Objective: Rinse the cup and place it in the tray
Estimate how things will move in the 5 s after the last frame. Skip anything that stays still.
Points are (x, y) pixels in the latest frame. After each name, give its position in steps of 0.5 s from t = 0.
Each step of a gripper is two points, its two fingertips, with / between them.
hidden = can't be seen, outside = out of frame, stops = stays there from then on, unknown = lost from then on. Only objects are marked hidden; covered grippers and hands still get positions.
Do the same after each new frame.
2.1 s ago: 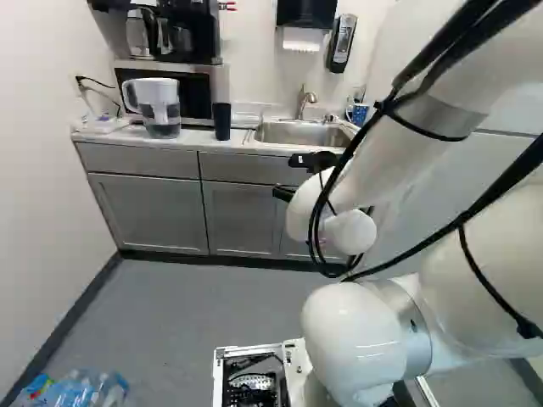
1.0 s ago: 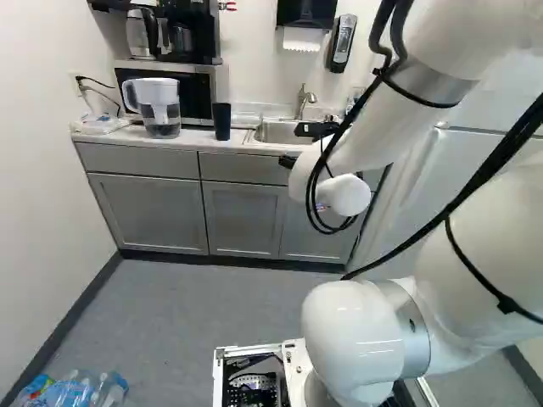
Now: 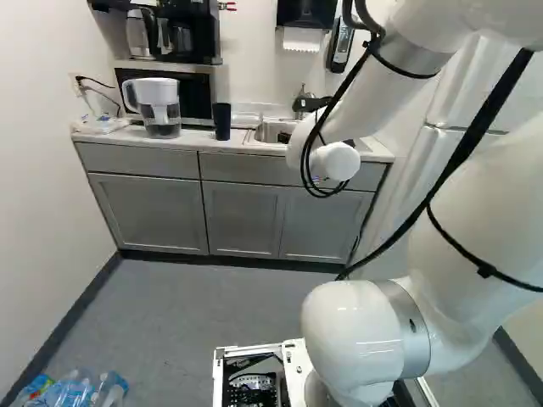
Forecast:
black two-finger gripper: (283, 136)/(329, 140) (283, 126)/(327, 131) (282, 118)/(325, 122) (282, 110)/(323, 114) (281, 103)/(322, 107) (281, 96)/(321, 99) (281, 92)/(319, 95) (281, 89)/(318, 92) stops

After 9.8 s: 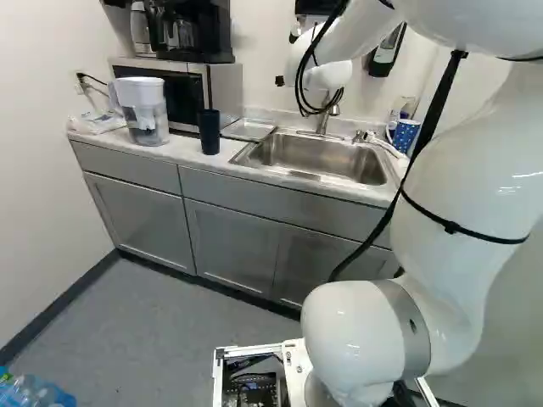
black two-finger gripper: (281, 85)/(317, 88) (283, 86)/(320, 89) (288, 89)/(324, 93) (292, 92)/(328, 96) (295, 92)/(331, 96) stops

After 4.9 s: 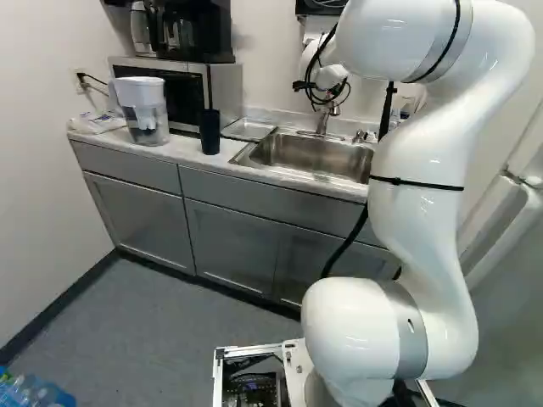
black two-finger gripper: (296, 90)/(328, 93) (296, 89)/(328, 93) (297, 89)/(328, 92) (297, 88)/(327, 92) (297, 88)/(327, 92) (293, 88)/(325, 92) (287, 87)/(320, 91) (278, 87)/(313, 90) (267, 87)/(304, 89) (258, 88)/(296, 90) (257, 93)/(297, 94)

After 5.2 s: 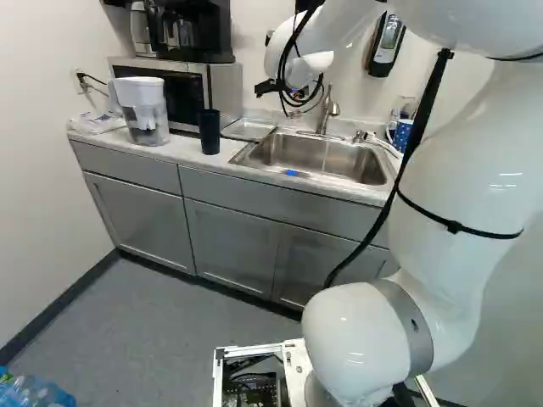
black two-finger gripper: (259, 96)/(299, 98) (267, 108)/(307, 111) (275, 120)/(316, 125) (283, 126)/(324, 130) (291, 132)/(333, 135) (292, 131)/(334, 134) (283, 122)/(326, 124) (273, 110)/(316, 111) (260, 98)/(303, 98) (246, 91)/(289, 90) (231, 88)/(275, 88)

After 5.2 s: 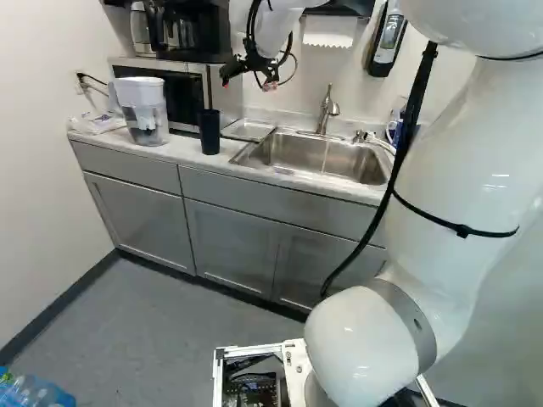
black two-finger gripper: (226, 87)/(269, 87) (211, 88)/(255, 87) (196, 88)/(242, 86) (187, 90)/(235, 88) (188, 100)/(234, 98) (189, 108)/(233, 106) (191, 114)/(233, 115) (190, 122)/(232, 123) (191, 130)/(232, 131) (191, 135)/(232, 138) (191, 140)/(231, 145)

